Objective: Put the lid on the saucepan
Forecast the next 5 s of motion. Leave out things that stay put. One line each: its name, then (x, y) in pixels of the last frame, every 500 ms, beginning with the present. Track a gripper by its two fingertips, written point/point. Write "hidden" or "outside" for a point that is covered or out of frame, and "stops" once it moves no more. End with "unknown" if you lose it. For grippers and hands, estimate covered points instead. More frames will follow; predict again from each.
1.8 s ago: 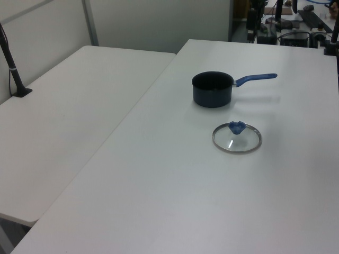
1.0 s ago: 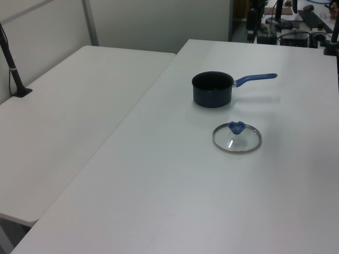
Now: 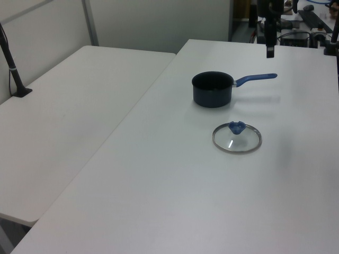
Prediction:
glass lid with blue knob: (237, 137) (237, 137) (237, 137) (237, 137) (237, 137) (237, 137) (237, 137) (237, 137) (237, 136) (235, 127) (234, 110)
gripper: (270, 47)/(270, 57) (257, 68)/(257, 78) (247, 93)/(248, 104) (239, 111)/(239, 123) (236, 117)/(236, 130) (238, 120)/(238, 133) (236, 124)/(237, 137) (237, 127)/(238, 137) (237, 128)/(238, 137) (234, 121)/(234, 129) (236, 100)/(236, 108)

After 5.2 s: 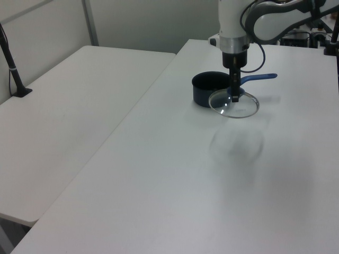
glass lid with blue knob: (234, 103) (233, 83) (232, 73) (227, 68) (223, 66) (223, 62) (219, 67) (217, 71) (214, 74) (212, 77) (208, 79)
gripper: (235, 94)/(235, 103) (236, 77)/(236, 85) (234, 66)/(232, 73) (232, 61)/(230, 68) (227, 58)/(224, 65) (227, 54)/(223, 60) (224, 59)/(220, 65) (223, 63)/(218, 68) (218, 66)/(213, 72) (216, 70)/(211, 76) (212, 73)/(207, 78)

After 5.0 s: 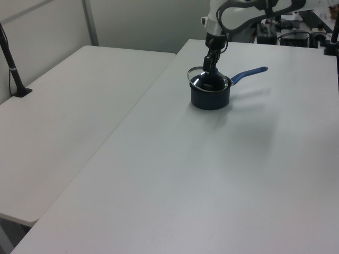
glass lid with blue knob: (208, 79) (210, 80) (211, 82) (211, 83) (212, 83) (214, 83) stops
gripper: (212, 73)/(207, 78) (213, 74)/(209, 80) (214, 75)/(210, 81) (213, 77)/(209, 83) (215, 78)/(211, 83) (217, 76)/(213, 82) (218, 77)/(214, 82) (218, 77)/(214, 83) (219, 75)/(212, 83) (223, 56)/(216, 65) (246, 35)/(240, 44)

